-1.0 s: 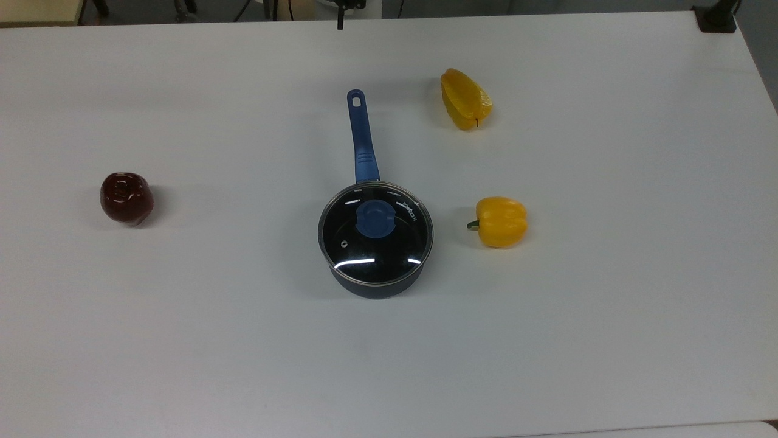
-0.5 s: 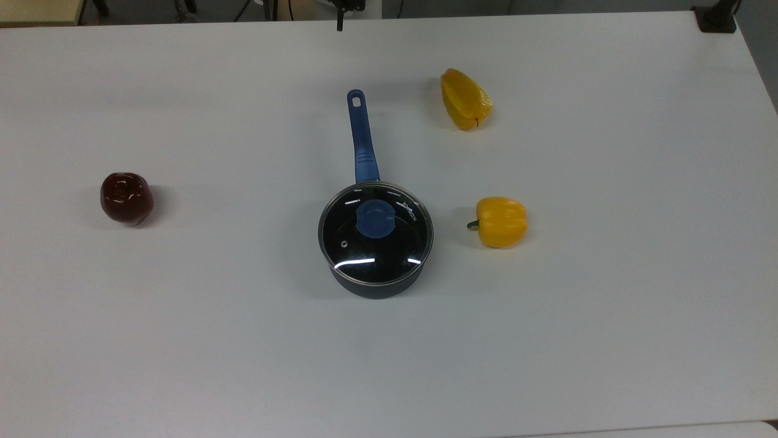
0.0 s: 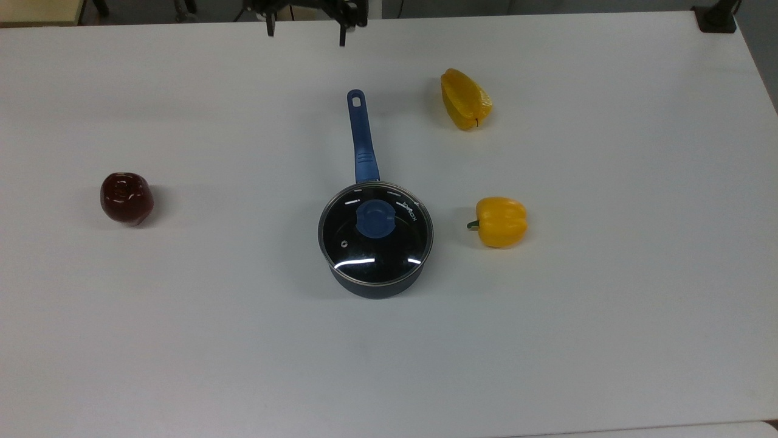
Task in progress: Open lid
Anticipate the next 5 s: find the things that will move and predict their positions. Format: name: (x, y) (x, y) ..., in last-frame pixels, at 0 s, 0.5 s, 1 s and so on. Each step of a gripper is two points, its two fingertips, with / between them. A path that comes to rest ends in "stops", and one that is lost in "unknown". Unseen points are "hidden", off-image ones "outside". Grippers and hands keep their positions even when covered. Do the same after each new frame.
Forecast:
glass lid with blue knob: (376, 232) (376, 232) (376, 232) (376, 232) (376, 232) (376, 233) (377, 229) (352, 201) (278, 154) (262, 173) (265, 200)
gripper: (274, 34)/(339, 43) (304, 94)/(368, 97) (325, 174)/(386, 174) (341, 217)/(401, 215) (345, 222)/(402, 220) (357, 225)/(401, 222) (360, 225)/(399, 223) (341, 187)/(382, 186) (246, 133)/(285, 140) (240, 159)/(273, 166) (245, 189)/(277, 195)

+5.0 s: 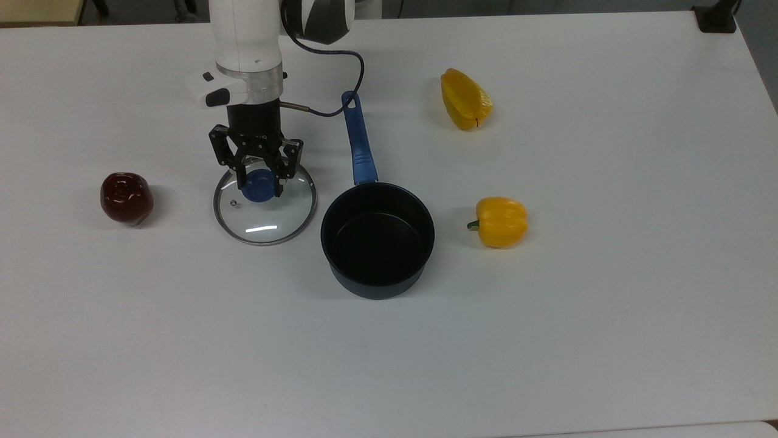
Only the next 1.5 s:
gripper: (245, 189)/(277, 195) (232, 183)/(284, 193) (209, 114)/(270, 127) (263, 40)/(329, 49)

